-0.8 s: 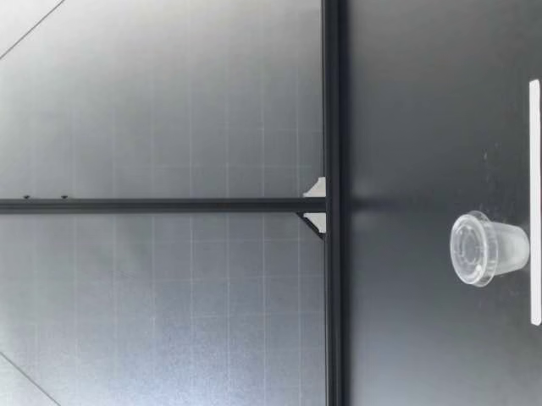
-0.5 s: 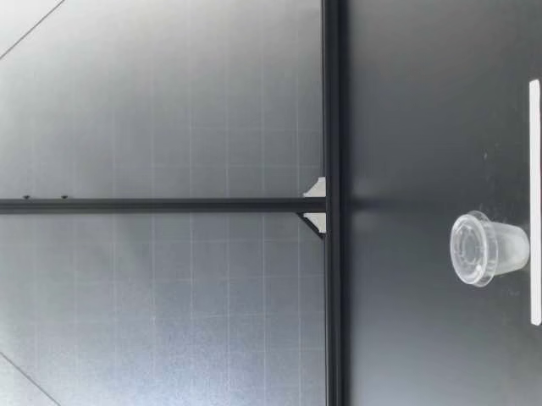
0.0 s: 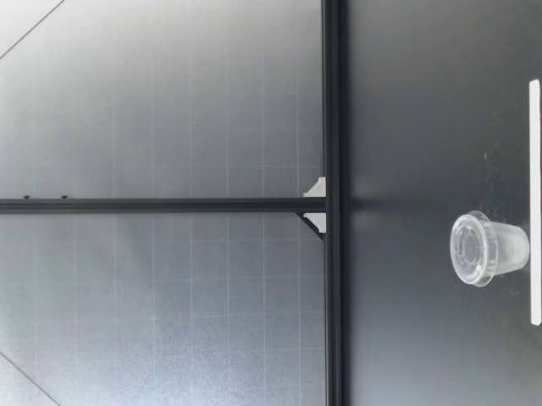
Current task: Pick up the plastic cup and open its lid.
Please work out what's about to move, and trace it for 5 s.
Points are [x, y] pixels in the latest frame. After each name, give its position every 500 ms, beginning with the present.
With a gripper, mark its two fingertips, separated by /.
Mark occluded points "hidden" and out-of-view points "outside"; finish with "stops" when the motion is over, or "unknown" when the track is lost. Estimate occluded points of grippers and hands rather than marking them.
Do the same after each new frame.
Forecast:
clear plastic cup with lid: [489, 248] [489, 248] [489, 248] [489, 248] [489, 248] [489, 248] [488, 248] [484, 251] [484, 249] [485, 247] [407, 240]
left gripper: outside [138, 22]/[129, 23] [236, 125]/[227, 127] [324, 187]/[314, 191] [376, 218]/[366, 224] [404, 230]/[395, 236] [435, 235]/[428, 241] [483, 216]/[475, 220] [491, 217]/[481, 220] [500, 217]/[486, 221] [427, 197]/[403, 202]
right gripper: outside [362, 397]/[392, 404] [411, 336]/[448, 349] [439, 306]/[481, 316] [461, 285]/[503, 292] [477, 269]/[517, 273] [491, 255]/[529, 257] [493, 250]/[528, 249] [495, 240]/[526, 236] [496, 230]/[524, 224] [416, 220]/[437, 213]

